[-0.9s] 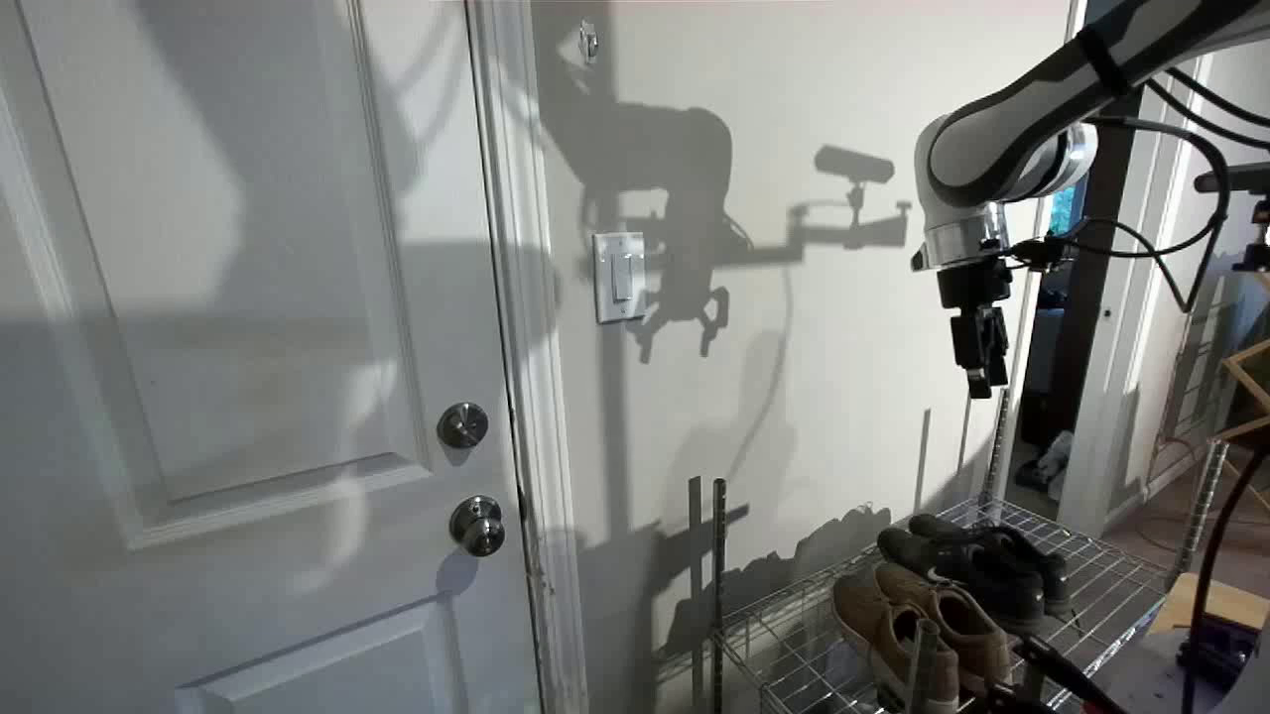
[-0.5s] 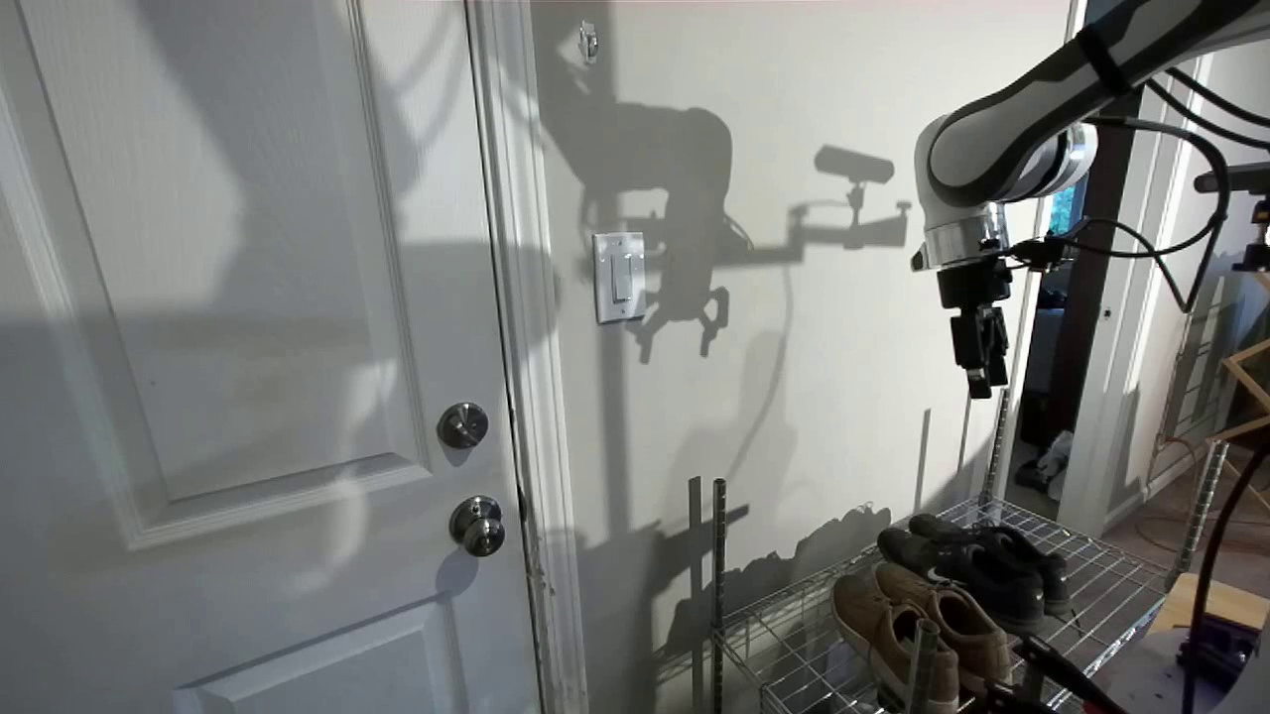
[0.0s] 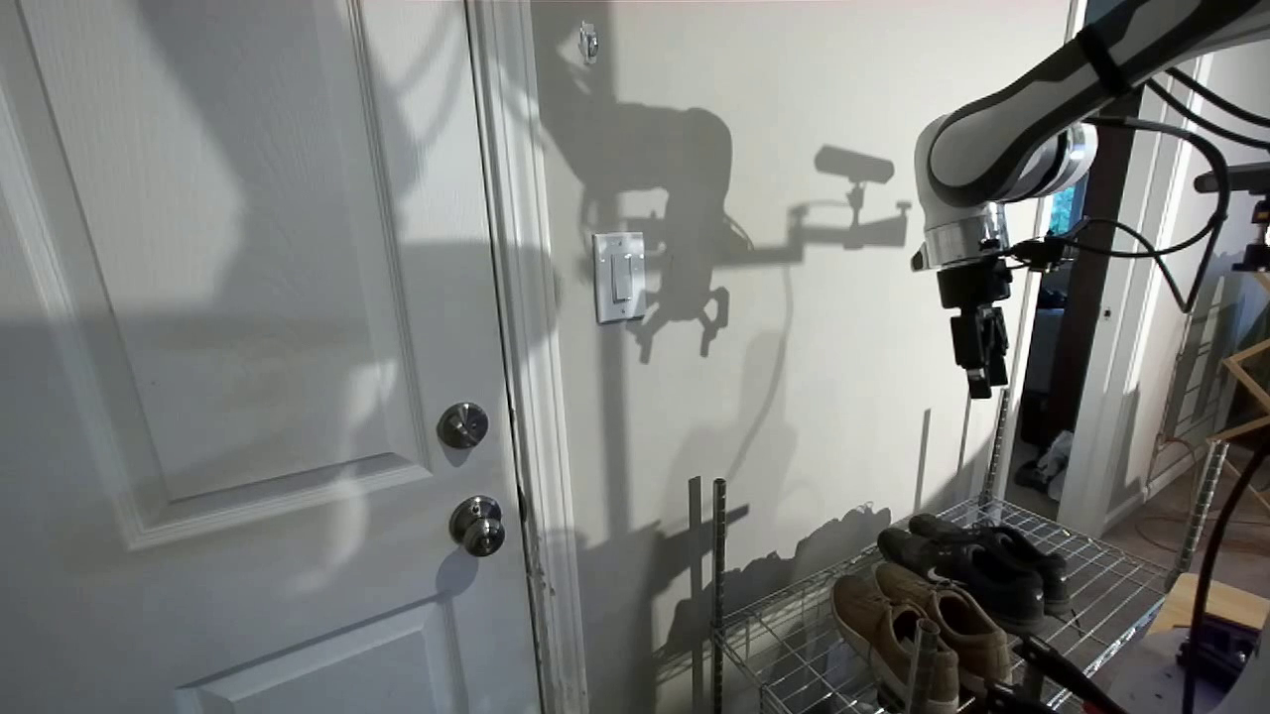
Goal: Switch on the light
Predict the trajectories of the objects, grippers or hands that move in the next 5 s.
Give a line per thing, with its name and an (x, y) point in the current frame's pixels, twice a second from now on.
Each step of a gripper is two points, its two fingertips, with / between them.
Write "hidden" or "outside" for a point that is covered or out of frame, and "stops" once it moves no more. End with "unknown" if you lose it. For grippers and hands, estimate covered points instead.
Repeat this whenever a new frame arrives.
gripper: (1000, 385)/(983, 398) (1000, 385)/(983, 398) (990, 398)/(976, 413) (932, 428)/(926, 448) (852, 419)/(852, 447) (794, 396)/(788, 428) (774, 385)/(761, 410) (771, 381)/(757, 406) (695, 339)/(682, 356) (659, 279)/(656, 281) (652, 287)/(650, 289)

